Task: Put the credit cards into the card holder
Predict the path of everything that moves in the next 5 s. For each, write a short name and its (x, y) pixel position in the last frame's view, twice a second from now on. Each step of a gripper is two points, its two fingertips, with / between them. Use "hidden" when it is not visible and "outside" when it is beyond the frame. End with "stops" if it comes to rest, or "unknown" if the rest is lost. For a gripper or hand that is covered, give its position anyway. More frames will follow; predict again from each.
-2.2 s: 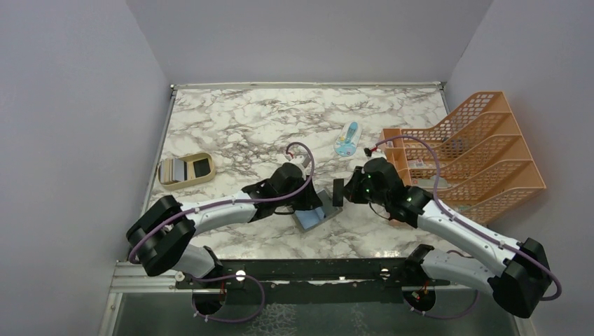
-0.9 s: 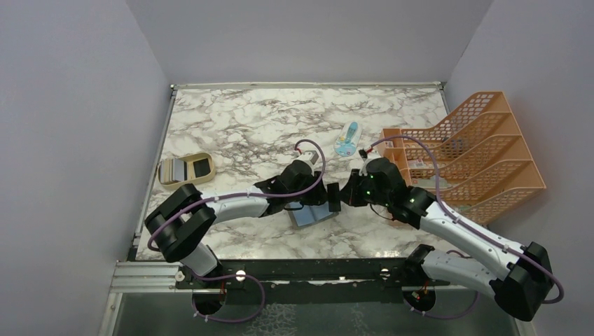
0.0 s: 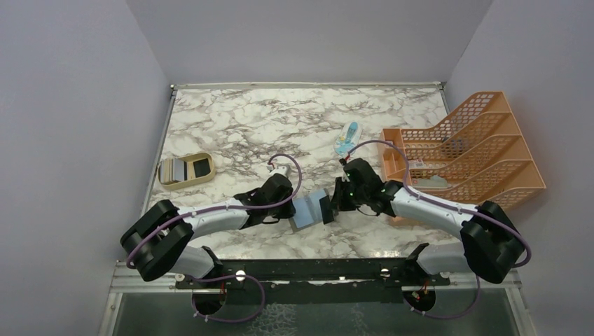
black credit card: (327, 209) (314, 198) (312, 202) (311, 205) stops
robot's right gripper: (330, 206)/(331, 206) (317, 195)/(318, 195) (315, 200)/(316, 200) (314, 204)/(315, 204) stops

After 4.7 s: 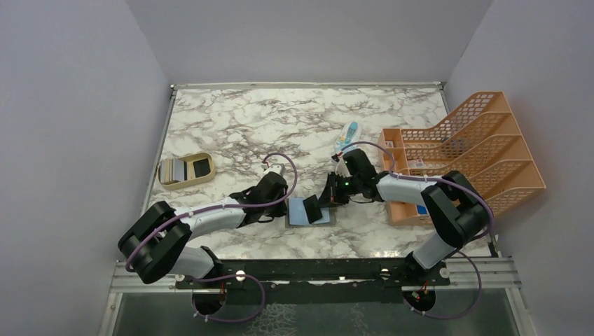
robot's left gripper: (285, 208)/(286, 208) (288, 209)/(288, 209) (290, 211)/(290, 211) (291, 212)/(291, 212) (293, 212)/(293, 212) (293, 212)/(293, 212) (298, 213)/(298, 213) (295, 210)/(297, 210) (263, 183)/(271, 182) (191, 157)/(203, 153) (168, 165)/(183, 161)

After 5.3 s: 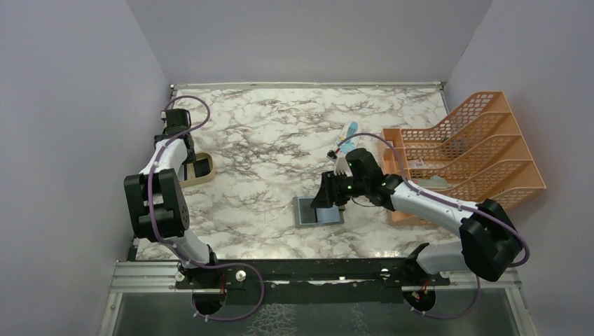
grey card with black stripe: (179, 170) (179, 170) (179, 170) hidden (198, 160) (238, 172) (286, 186) (306, 202) (311, 209) stops
robot's left gripper: (165, 166)/(181, 163) (164, 167)/(177, 165) (170, 166)/(174, 166) (174, 164)/(174, 164) (190, 151)/(190, 151) (231, 153)/(231, 153) (280, 178)/(280, 178) (301, 195)/(301, 195) (307, 202)/(307, 202) stops
robot's right gripper: (311, 205)/(318, 204) (309, 204)/(316, 202) (309, 204)/(316, 202) (309, 204)/(316, 202) (311, 204)/(319, 203) (323, 200)/(332, 199) (334, 204)/(342, 203) (336, 208)/(341, 208) stops

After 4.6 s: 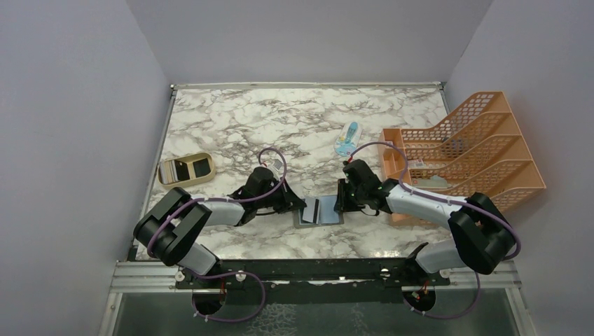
grey card with black stripe: (311, 211) (312, 212) (314, 212) (315, 211) (317, 211) (319, 211) (322, 211) (324, 212) (329, 213) stops
robot's left gripper: (306, 204)/(306, 204) (307, 206)/(307, 206) (309, 206)/(309, 206) (309, 206)/(309, 206) (310, 206)/(310, 206) (311, 206)/(311, 206) (317, 210)/(318, 209) (317, 211)/(321, 209) (323, 210)/(326, 209) (321, 209)/(327, 207) (312, 202)/(319, 201)

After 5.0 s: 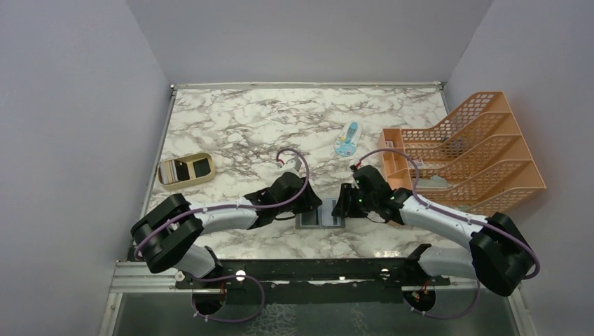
grey card with black stripe: (329, 213) (329, 213) (331, 213) (332, 213) (326, 214) (317, 215) stops
robot's left gripper: (313, 202)/(320, 201) (299, 207)/(306, 206) (299, 209)/(305, 209) (303, 211)/(308, 210) (302, 212)/(307, 211) (290, 202)/(299, 201) (265, 184)/(274, 182) (283, 191)/(290, 190) (305, 211)/(307, 210) (305, 209)/(307, 209) (284, 176)/(292, 176)
robot's right gripper: (333, 213)/(341, 214) (331, 214)/(340, 215) (327, 213)/(335, 214) (323, 212)/(331, 212) (317, 211)/(325, 212) (316, 214)/(323, 215) (315, 211)/(322, 210) (314, 213)/(324, 212) (311, 214)/(324, 212) (313, 215)/(323, 213) (316, 203)/(328, 201)

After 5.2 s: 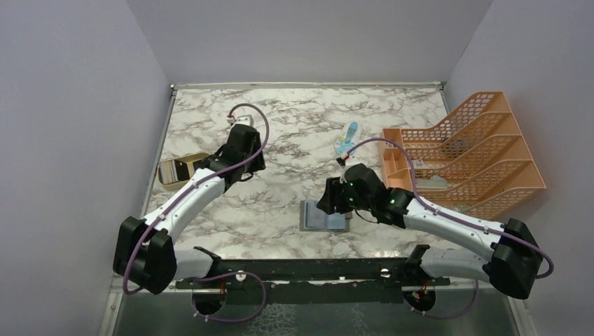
black credit card: (182, 170) hidden (182, 170) (182, 170) (182, 170) (182, 170) (182, 170) (188, 160) (225, 160) (274, 177) (308, 198)
robot's left gripper: (252, 162)/(263, 161) (191, 162)/(202, 160) (170, 171)/(182, 168) (170, 170)/(181, 168) (171, 169)/(178, 167) (174, 167)/(176, 166) (177, 165)/(177, 165) (183, 150)/(183, 150) (216, 150)/(216, 150) (275, 173)/(275, 173) (307, 194)/(307, 194)
robot's right gripper: (318, 204)/(329, 202) (318, 206)/(330, 203) (317, 208)/(328, 204) (317, 209)/(328, 205) (317, 207)/(328, 202) (317, 206)/(328, 202) (318, 206)/(328, 202) (319, 206)/(330, 202) (325, 207)/(336, 205) (335, 211)/(347, 211) (339, 210)/(348, 210)

